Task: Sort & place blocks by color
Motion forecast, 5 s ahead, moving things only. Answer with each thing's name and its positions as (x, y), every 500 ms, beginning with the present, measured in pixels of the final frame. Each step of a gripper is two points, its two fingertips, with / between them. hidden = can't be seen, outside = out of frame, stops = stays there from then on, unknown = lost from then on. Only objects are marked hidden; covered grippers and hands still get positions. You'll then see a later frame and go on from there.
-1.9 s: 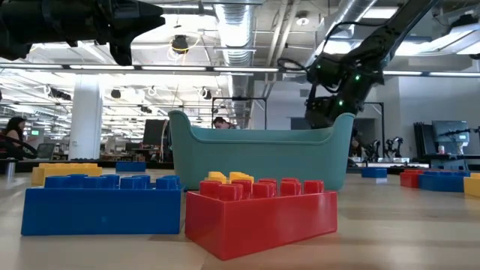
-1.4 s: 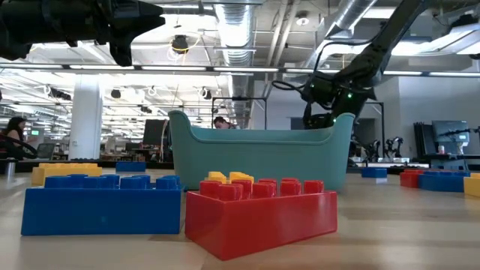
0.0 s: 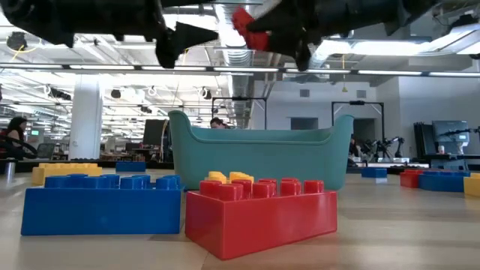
red block: (251, 31) (246, 24) (242, 16) (240, 13) (239, 13) (239, 27) (91, 48) hidden hidden hidden hidden
robot's left gripper: (219, 33)/outside (231, 42)/(233, 8) (233, 27)/outside (243, 8)/outside (241, 21)/outside (239, 19)/(240, 9) (133, 50)/(127, 39) outside outside outside outside
robot's right gripper: (246, 28)/(248, 43) (238, 28)/(240, 43) (237, 7)/(237, 26) (237, 1)/(237, 22) (237, 2)/(237, 23) (237, 12)/(239, 41) (242, 20)/(243, 53) (240, 9)/(241, 44) (239, 11)/(240, 44) (238, 16)/(240, 48) (239, 19)/(241, 50)

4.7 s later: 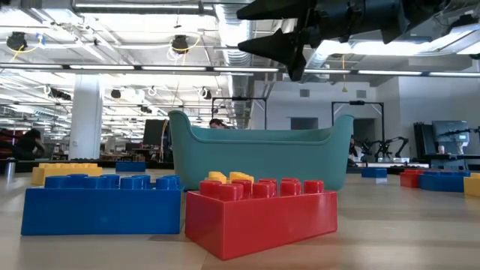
robot's right gripper: (238, 16)/(240, 48) (239, 19)/(241, 50) (239, 22)/(241, 53) (239, 21)/(241, 52) (239, 20)/(241, 52) (239, 22)/(241, 53) (239, 22)/(241, 53) (239, 21)/(241, 53) (241, 24)/(243, 55) (294, 69)/(303, 83) (353, 130)/(362, 132)

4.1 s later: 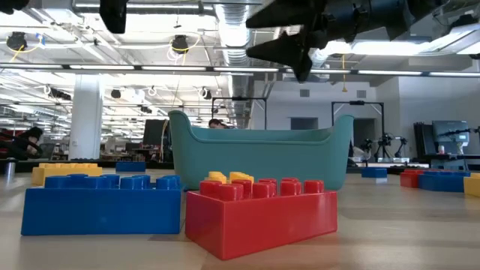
blue block: (374, 173) (374, 173) (374, 173) (374, 173) (376, 173) (378, 173) (380, 173) (353, 133) (326, 94) hidden hidden
robot's right gripper: (247, 28)/(249, 56) (306, 86)/(317, 96) (363, 134)/(372, 135) (362, 137)/(379, 136) (362, 158)/(382, 160) (361, 177)/(382, 178) (369, 177)/(389, 177) (368, 173)/(376, 173) (313, 97)/(316, 104) (302, 74)/(303, 92) (346, 78)/(341, 101)

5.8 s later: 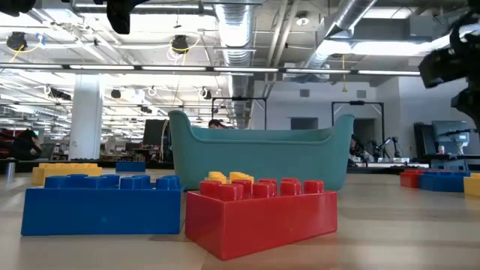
yellow block: (475, 185) (474, 185) (472, 181) (462, 171) (448, 161) (444, 159) (444, 159) (422, 139) (371, 108) (279, 91) hidden
robot's left gripper: outside outside outside outside outside outside outside outside (175, 0)/outside stops
robot's right gripper: outside outside outside (477, 168)/(466, 173) (447, 166)/(439, 170) (445, 165)/(437, 169) (445, 165)/(437, 169) (443, 164)/(436, 168) (346, 90)/(344, 98) (266, 102)/(271, 106) (253, 111)/(263, 119)

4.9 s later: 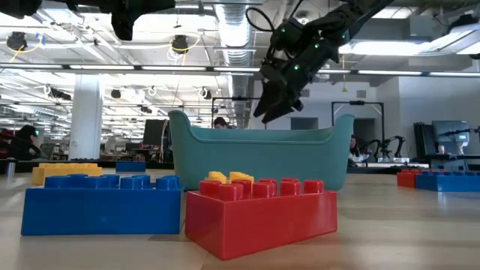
robot's right gripper: (254, 115)/(263, 121) (253, 47)/(258, 62) (274, 36)/(278, 54) (272, 30)/(276, 48) (275, 14)/(278, 36) outside outside outside outside outside outside/(284, 4)

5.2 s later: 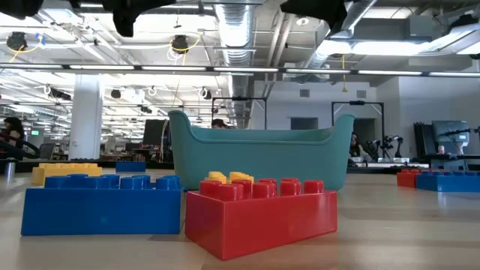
robot's left gripper: outside (177, 1)/outside (177, 1)/outside (177, 1)/outside (177, 3)/outside (178, 17)/(180, 6) (173, 46)/(173, 35) (154, 72)/(151, 69) (145, 77)/(145, 72) (120, 115)/(119, 107) (125, 127)/(127, 129)
robot's right gripper: outside/(282, 11) outside/(283, 18) outside/(284, 18) outside/(284, 18) outside/(285, 15) outside/(287, 14) outside/(288, 15) outside/(293, 10) outside/(301, 7) outside/(299, 19) (288, 15)/(290, 38)

